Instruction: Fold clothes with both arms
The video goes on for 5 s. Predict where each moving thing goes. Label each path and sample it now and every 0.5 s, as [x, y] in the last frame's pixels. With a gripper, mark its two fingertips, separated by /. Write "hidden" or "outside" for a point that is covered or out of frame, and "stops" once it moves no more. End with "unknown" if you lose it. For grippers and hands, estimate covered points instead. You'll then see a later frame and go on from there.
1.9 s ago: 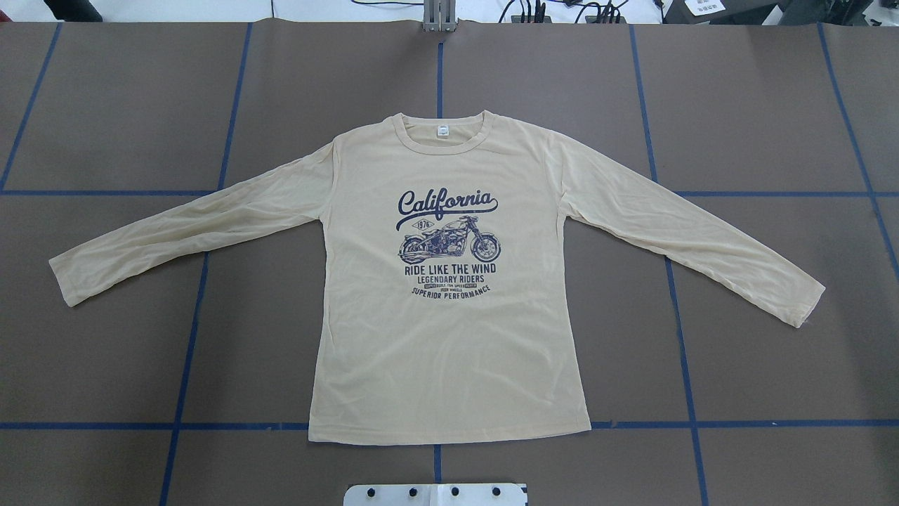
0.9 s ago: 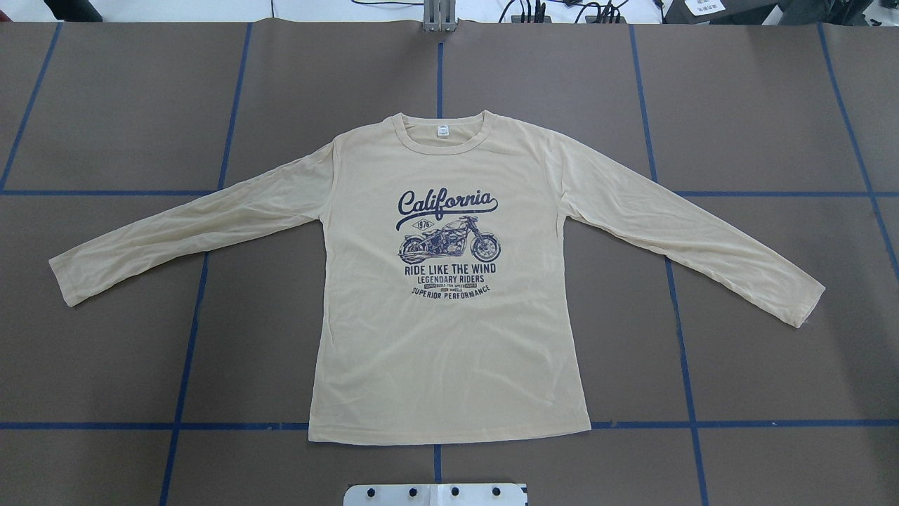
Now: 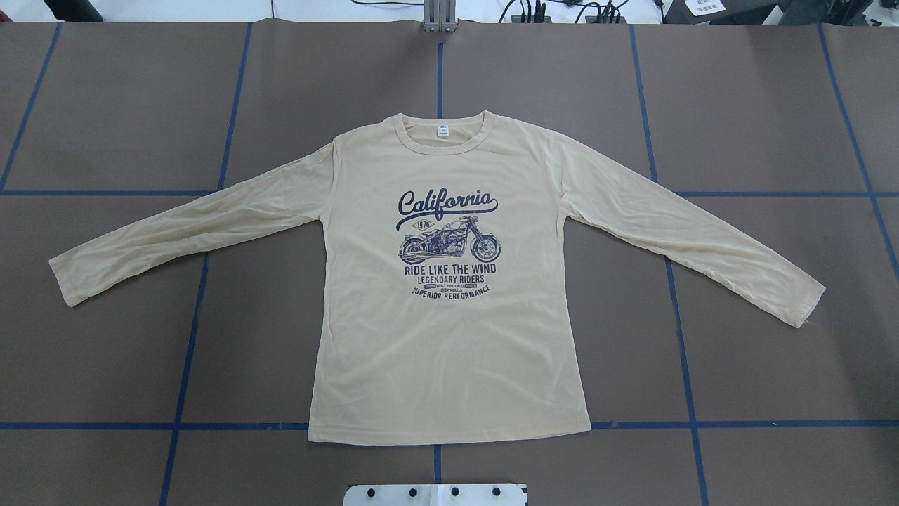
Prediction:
cream long-sleeve shirt: [444, 270] [444, 270] [444, 270] [444, 270] [444, 270] [444, 270] [445, 270] [444, 270] [437, 270] [426, 270] [420, 271]
robot's right gripper: outside [862, 209]/outside [813, 256]/[864, 256] [800, 281]/[843, 279] [807, 287]/[842, 285] [797, 283]/[827, 281] [802, 281]/[815, 280] [795, 272]/[796, 272] [731, 214]/[732, 214] [571, 139]/[572, 139] [428, 123]/[430, 124]

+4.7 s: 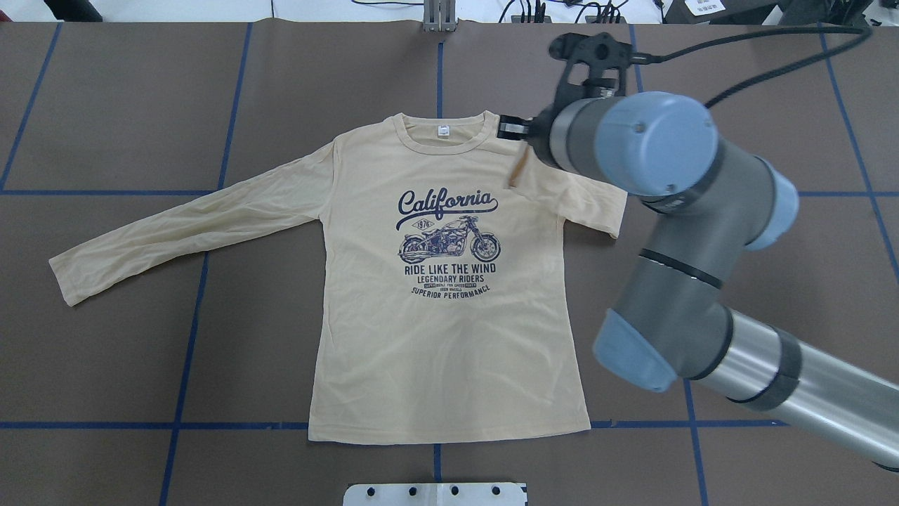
robot's left gripper: outside outside outside outside outside outside outside/[26, 242] [19, 245]/[66, 269] [39, 265]/[81, 287] [46, 275]/[80, 293] [53, 284]/[84, 301]
robot's right gripper: [496, 128]/[498, 128] [375, 126]/[376, 126] [292, 132]/[317, 138] [265, 116]/[325, 131] [375, 111]/[434, 121] [570, 127]/[630, 123] [742, 175]/[798, 164] [802, 197]/[857, 186] stops

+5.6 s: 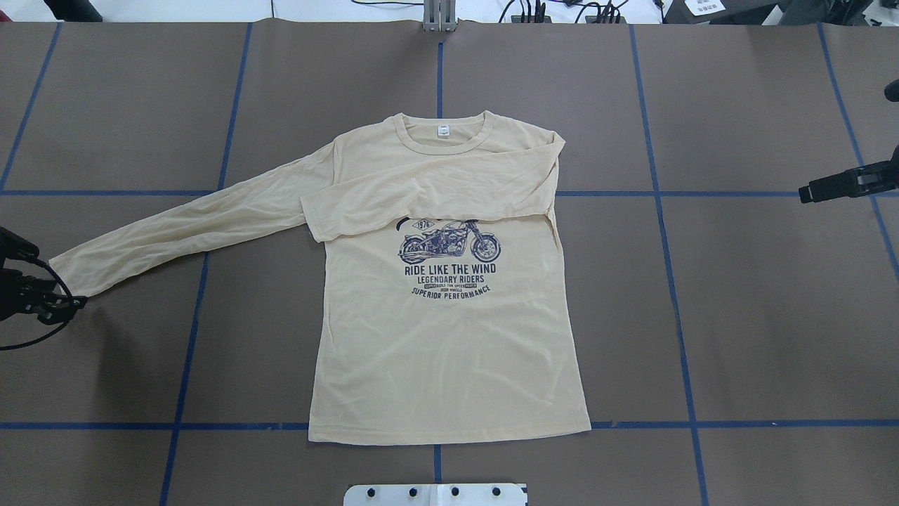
cream long-sleeve shirt: [413, 277] [413, 277] [413, 277] [414, 277] [414, 277] [422, 277] [430, 278] [438, 279] [443, 281] stops
robot's left gripper: [57, 287]/[83, 302] [58, 288]/[83, 302] [64, 292]/[83, 303] [72, 295]/[76, 298] [84, 286]/[84, 286] [146, 229]/[147, 229] [265, 150]/[265, 150] [421, 123]/[421, 123] [540, 151]/[541, 151] [533, 157]/[585, 154] [417, 192]/[474, 201]
robot's right gripper: [802, 196]/[857, 184] [803, 197]/[858, 186] [804, 197]/[859, 186] [804, 197]/[859, 186] [802, 196]/[858, 185] [800, 194]/[855, 183] [799, 193]/[854, 182] [799, 193]/[854, 182] [799, 193]/[854, 182] [792, 185]/[847, 175] [736, 188]/[791, 187]

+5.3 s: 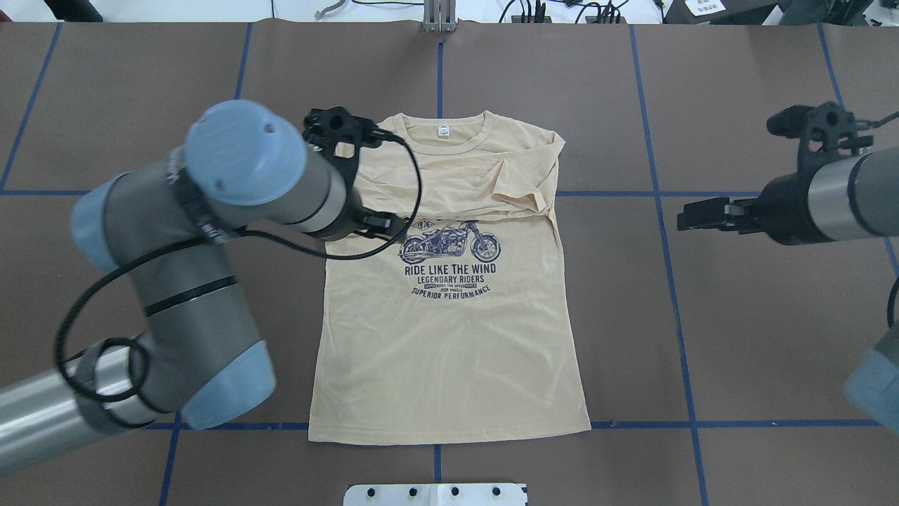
robot's left gripper: [336, 222]/[392, 236] [259, 303]/[313, 314] [270, 391]/[322, 393] [293, 425]/[321, 427] [301, 433]/[329, 435] [312, 434]/[324, 435] [318, 433]/[319, 433] [323, 432]/[324, 432] stops
robot's right gripper: [679, 225]/[735, 228] [604, 334]/[666, 339] [585, 370]/[647, 376] [584, 371]/[647, 376] [584, 371]/[647, 376] [585, 371]/[647, 376] [582, 374]/[642, 380] [566, 400]/[619, 408] [559, 411]/[591, 416] stops

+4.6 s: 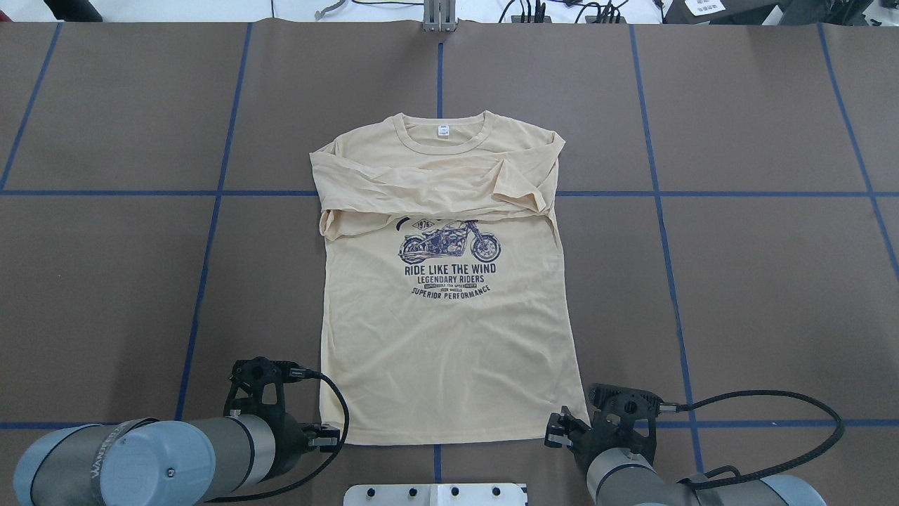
cream long-sleeve shirt: [445, 282] [445, 282] [445, 282] [445, 283] [445, 293] [444, 339] [440, 362] [435, 322] [435, 302] stops
robot's left gripper: [326, 430]/[327, 430] [326, 431]/[327, 431] [327, 431]/[328, 431] [328, 431]/[329, 431] [322, 440]/[323, 440] outside [278, 482]/[279, 482] [310, 337]/[311, 337] [291, 263]/[292, 263] [314, 241]/[315, 241] [309, 233]/[327, 235]
robot's right gripper: [563, 412]/[593, 416] [565, 416]/[594, 420] [568, 418]/[590, 421] [573, 417]/[579, 418] [584, 406]/[585, 407] [630, 480]/[632, 481] [604, 435]/[605, 435] [551, 287]/[553, 288] [564, 221]/[566, 221] [548, 209]/[549, 210] [535, 202]/[565, 208]

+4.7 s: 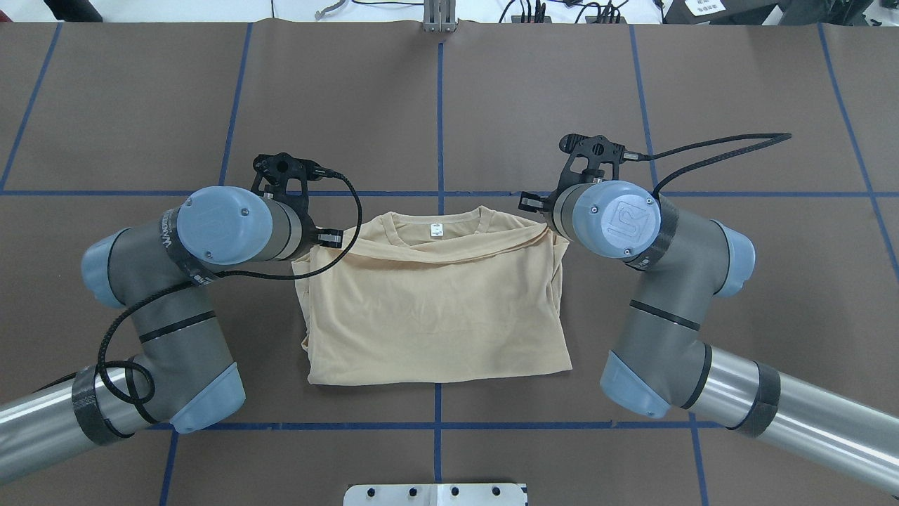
cream long-sleeve shirt: [435, 298] [435, 298] [435, 298] [435, 298] [435, 298] [435, 298] [434, 297] [404, 279] [354, 225] [336, 204] [336, 204]
robot's left gripper: [316, 237]/[318, 237] [295, 229]/[338, 235] [281, 276]/[334, 282] [304, 345]/[352, 348] [309, 359]/[343, 361] [318, 366]/[333, 367] [319, 357]/[319, 358] [276, 246]/[277, 246] [280, 115]/[281, 115] [264, 83]/[288, 92] [228, 86]/[272, 107]
robot's right gripper: [545, 207]/[552, 208] [533, 196]/[578, 204] [558, 199]/[611, 205] [562, 199]/[615, 204] [561, 198]/[614, 204] [561, 198]/[614, 204] [560, 199]/[613, 204] [559, 199]/[612, 204] [557, 199]/[609, 205] [531, 197]/[584, 206] [442, 197]/[492, 214]

